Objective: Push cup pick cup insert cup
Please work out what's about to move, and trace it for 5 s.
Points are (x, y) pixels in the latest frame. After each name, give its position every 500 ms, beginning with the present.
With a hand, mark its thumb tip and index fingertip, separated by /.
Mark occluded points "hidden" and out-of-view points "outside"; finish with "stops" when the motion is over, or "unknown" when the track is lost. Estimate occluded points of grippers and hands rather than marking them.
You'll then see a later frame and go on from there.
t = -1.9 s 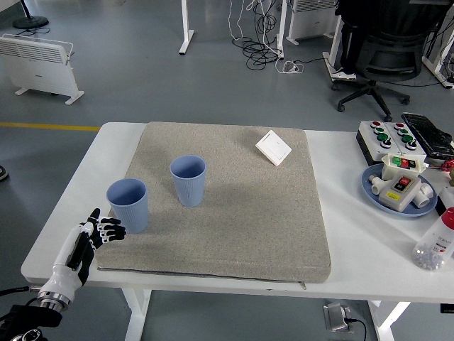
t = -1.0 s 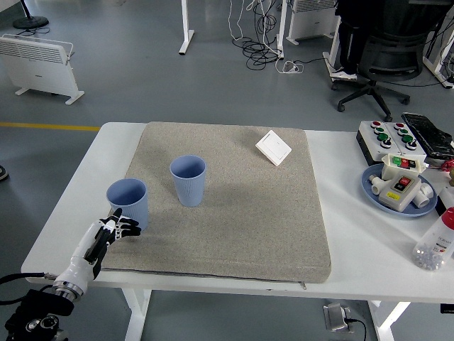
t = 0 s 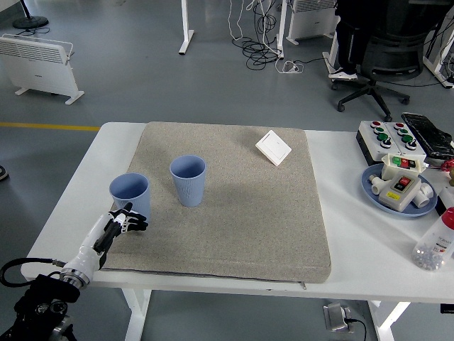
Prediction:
blue ribbed plastic cup: (132, 200) (133, 196) (134, 191) (134, 186) (136, 182) (137, 179) (138, 177) (139, 175) stops
black and white robot hand: (130, 205)/(145, 218) (133, 200)/(147, 215) (136, 195)/(148, 210) (135, 187)/(147, 202) (139, 182)/(150, 198) (143, 180)/(152, 195) (146, 179)/(154, 194) (149, 178)/(157, 193) (152, 177)/(159, 192) (152, 175)/(158, 190) (149, 176)/(154, 190)

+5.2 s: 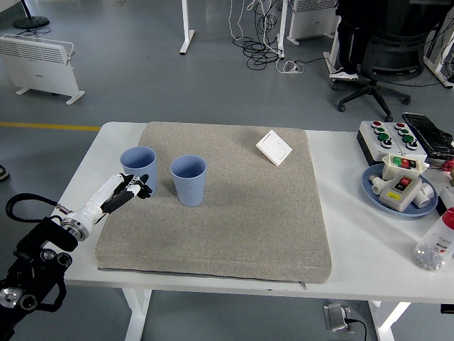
black and white robot hand: (147, 176)/(151, 190) (175, 127)/(165, 126) (209, 166)/(203, 135) (212, 187)/(206, 148) (210, 189)/(205, 148) (201, 190)/(201, 150) (195, 188)/(200, 153) (194, 186)/(198, 157) (193, 184)/(194, 161) (192, 184)/(191, 166) (195, 176)/(192, 160)

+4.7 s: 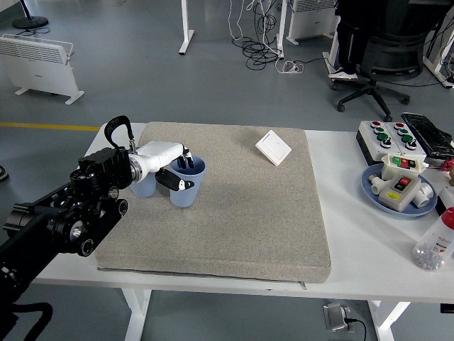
blue ribbed plastic cup: (186, 180) (189, 166) (182, 129) (154, 125) (136, 127) (133, 135) (134, 139) (135, 140) (138, 161) (139, 166) (139, 166)
black and white robot hand: (193, 184)/(192, 167) (196, 170)/(193, 156) (189, 134)/(184, 118) (162, 127)/(156, 113) (144, 126)/(138, 114) (141, 135)/(135, 123) (142, 139)/(136, 127) (143, 139)/(137, 125) (145, 143)/(139, 123) (142, 120)/(131, 98) (125, 89)/(114, 74)

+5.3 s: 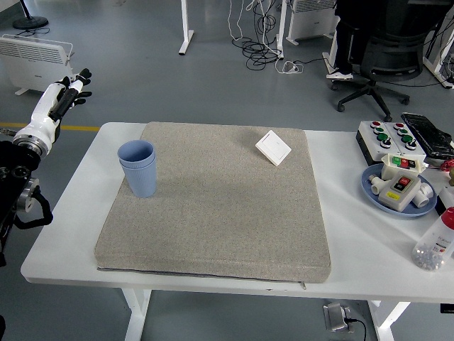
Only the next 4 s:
black and white robot hand: (87, 70)/(90, 75) (40, 108)/(67, 112) (32, 175)/(57, 172) (36, 187)/(62, 184) (46, 185)/(70, 181) (51, 184)/(72, 181) stops

